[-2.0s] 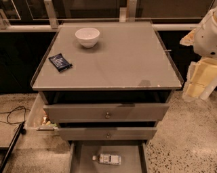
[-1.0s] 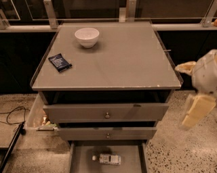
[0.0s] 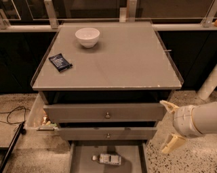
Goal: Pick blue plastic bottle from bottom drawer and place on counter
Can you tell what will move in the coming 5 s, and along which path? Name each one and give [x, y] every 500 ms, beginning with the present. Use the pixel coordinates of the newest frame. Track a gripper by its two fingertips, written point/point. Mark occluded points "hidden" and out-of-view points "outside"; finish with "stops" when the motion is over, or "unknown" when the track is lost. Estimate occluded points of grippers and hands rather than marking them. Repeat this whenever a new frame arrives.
robot gripper with yellow fingers: [160, 102]/[163, 152] [159, 104]/[162, 154] [156, 111]/[159, 160] [158, 122]/[158, 167] [157, 130]/[156, 171] [153, 135]/[153, 172] [149, 138]/[150, 172] [139, 140]/[141, 172] [134, 140]/[136, 172] [130, 139]/[132, 172] [127, 139]/[128, 172]

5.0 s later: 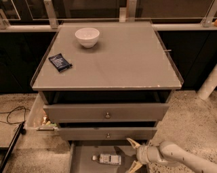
robot gripper with yellow fingers: [127, 139]/[128, 172] [124, 140]/[125, 172] [122, 142]/[123, 172] [119, 144]/[120, 172] [116, 145]/[118, 172] [115, 145]/[116, 172] [114, 146]/[116, 172] [113, 150]/[113, 171] [112, 153]/[111, 167] stops

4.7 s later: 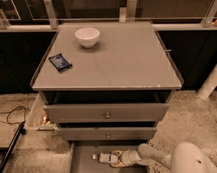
clear plastic bottle with blue-white label: [107, 158] [108, 160] [112, 160] [118, 159] [125, 156] [134, 150] [147, 144] [147, 144] [148, 140] [149, 132] [150, 119]
robot gripper with yellow fingers: [112, 152]/[111, 166] [113, 154]/[112, 167] [117, 154]/[117, 167] [123, 153]/[123, 167] [130, 149]/[130, 164] [140, 144]/[140, 160] [153, 137]/[154, 154] [153, 137]/[154, 155] [154, 131]/[156, 151] [155, 122]/[160, 144] [155, 108]/[160, 130]

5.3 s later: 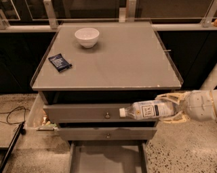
clear plastic bottle with blue-white label: [150, 110] [151, 103] [150, 98] [138, 81] [125, 65] [124, 57] [129, 52] [130, 53] [131, 53] [130, 55] [130, 56]
robot gripper with yellow fingers: [156, 98]/[160, 120] [157, 91]/[160, 114] [156, 87]/[158, 109] [144, 69]/[150, 91] [132, 53]/[137, 74] [131, 47]/[133, 67] [138, 45]/[135, 62] [138, 45]/[134, 62] [138, 46]/[134, 61] [138, 47]/[134, 62] [137, 49]/[134, 64]

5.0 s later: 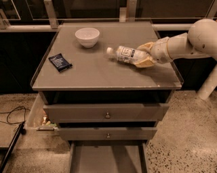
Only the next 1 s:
robot gripper with yellow fingers: [137, 49]/[134, 64] [138, 48]/[134, 67] [140, 43]/[134, 74]

